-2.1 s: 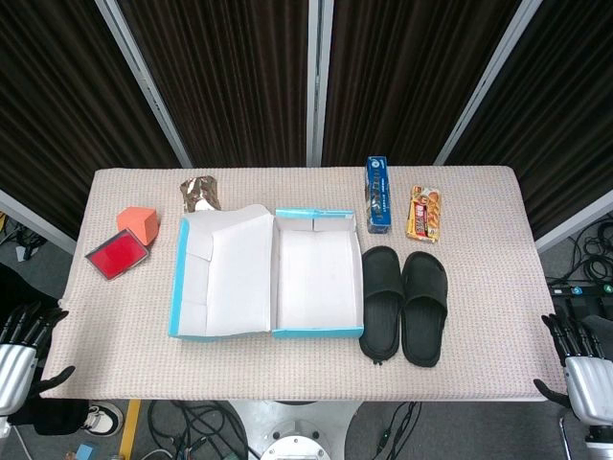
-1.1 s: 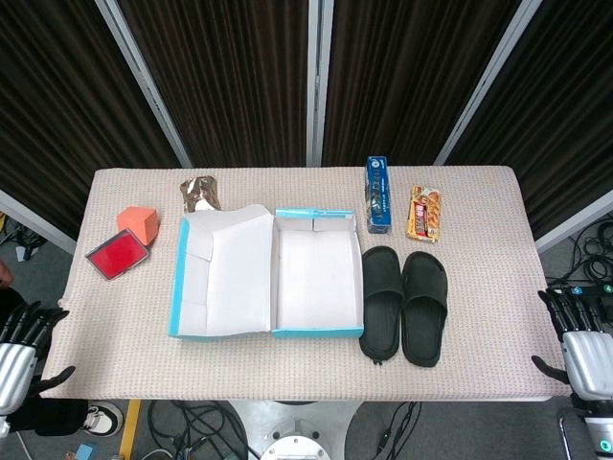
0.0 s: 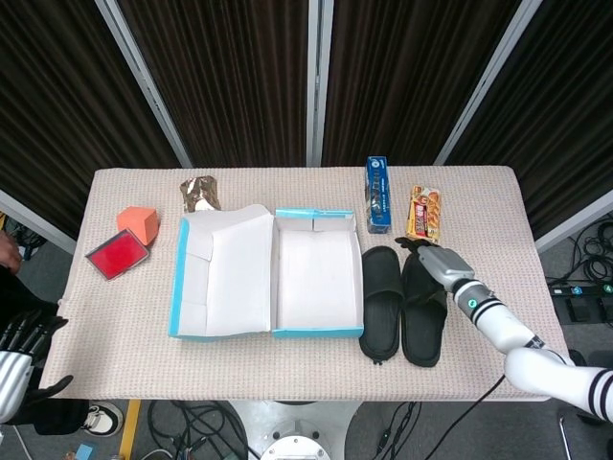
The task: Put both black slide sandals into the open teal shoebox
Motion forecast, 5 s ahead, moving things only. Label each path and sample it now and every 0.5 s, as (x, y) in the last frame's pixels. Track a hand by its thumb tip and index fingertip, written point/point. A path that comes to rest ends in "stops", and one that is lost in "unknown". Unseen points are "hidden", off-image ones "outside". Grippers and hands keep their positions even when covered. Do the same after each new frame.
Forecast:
black slide sandal: (382, 303) (382, 303) (382, 303) (382, 303) (382, 303) (382, 303) (382, 303) (383, 297) (404, 278) (412, 263) (350, 265)
right robot hand: (406, 302)/(396, 240) (389, 290)/(373, 242) (390, 289)/(376, 243) (390, 288)/(376, 244) (389, 286)/(378, 249) (388, 284)/(380, 255) (387, 283)/(382, 256) (389, 279)/(385, 250) (413, 266)/(403, 229) (427, 262)/(418, 207) (370, 267)/(355, 213)

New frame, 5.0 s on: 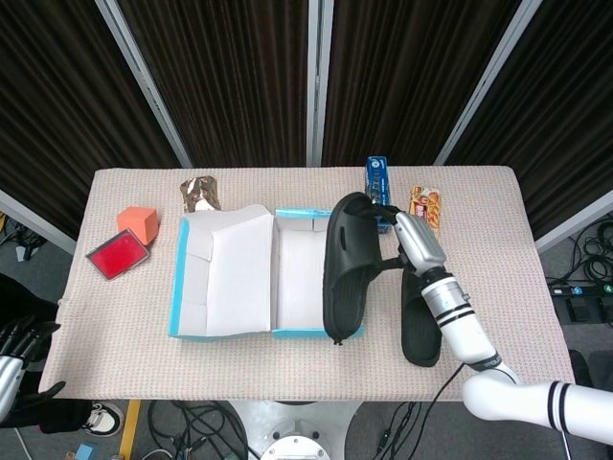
black slide sandal: (350, 265) (314, 262) (292, 258) (282, 267) (273, 265) (277, 268) (283, 273) stops
left robot hand: (64, 383)/(59, 326) (58, 380)/(54, 323) (52, 378)/(47, 320) (51, 375)/(45, 318) (48, 375)/(42, 318) (50, 374)/(43, 318) (51, 375)/(46, 318) (52, 374)/(47, 318) (54, 374)/(51, 318) (58, 375)/(55, 318) (63, 375)/(59, 317)
right robot hand: (370, 267)/(355, 213) (339, 259)/(326, 209) (312, 251)/(299, 207) (300, 258)/(285, 217) (291, 255)/(277, 215) (295, 261)/(282, 220) (301, 268)/(287, 227) (303, 270)/(289, 229) (307, 268)/(294, 216) (332, 260)/(322, 202) (371, 251)/(364, 194)

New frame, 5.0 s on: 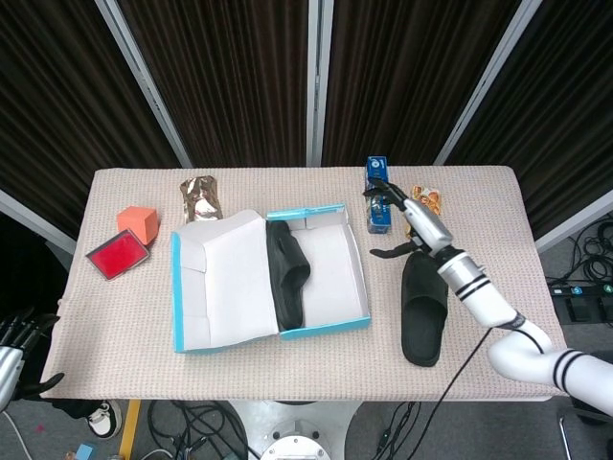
black slide sandal: (423, 308) (423, 308) (423, 308) (423, 308) (423, 308) (423, 309) (424, 310) (428, 304) (436, 284) (425, 259) (387, 258)
right robot hand: (371, 251)/(364, 194) (446, 285)/(438, 221) (445, 302)/(434, 245) (436, 302)/(420, 250) (430, 297)/(417, 255) (429, 293)/(419, 259) (428, 291)/(421, 262) (432, 286)/(425, 257) (445, 274)/(436, 235) (445, 258)/(438, 205) (406, 252)/(396, 210)

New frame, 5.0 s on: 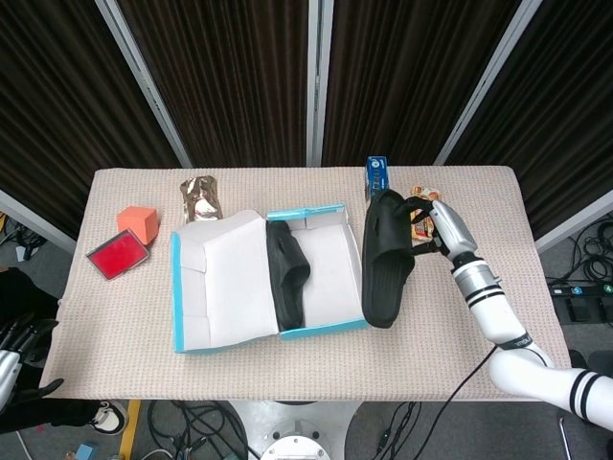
black slide sandal: (387, 258) (361, 256) (340, 260) (323, 262) (322, 265) (325, 264) (327, 265) (329, 267) (332, 270) stops
right robot hand: (406, 252)/(396, 210) (381, 251)/(371, 207) (359, 253)/(348, 211) (341, 254)/(330, 214) (339, 256)/(327, 217) (341, 256)/(329, 217) (341, 257)/(329, 219) (342, 260)/(329, 222) (341, 261)/(326, 204) (332, 266)/(315, 200) (301, 279)/(282, 224)

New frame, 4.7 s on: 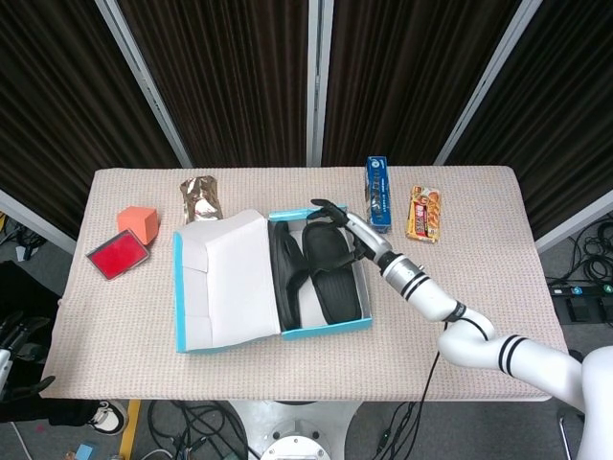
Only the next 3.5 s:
left robot hand: (55, 378)/(50, 320) (51, 378)/(45, 319) (51, 378)/(44, 319) (51, 376)/(45, 318) (54, 372)/(46, 314) (53, 375)/(46, 316) (51, 369)/(42, 311) (50, 362)/(38, 306)
right robot hand: (328, 268)/(311, 201) (284, 286)/(262, 240) (278, 288)/(264, 243) (291, 282)/(279, 217) (351, 280)/(336, 211) (463, 329)/(458, 266) (522, 367)/(526, 307) (534, 380)/(543, 321)

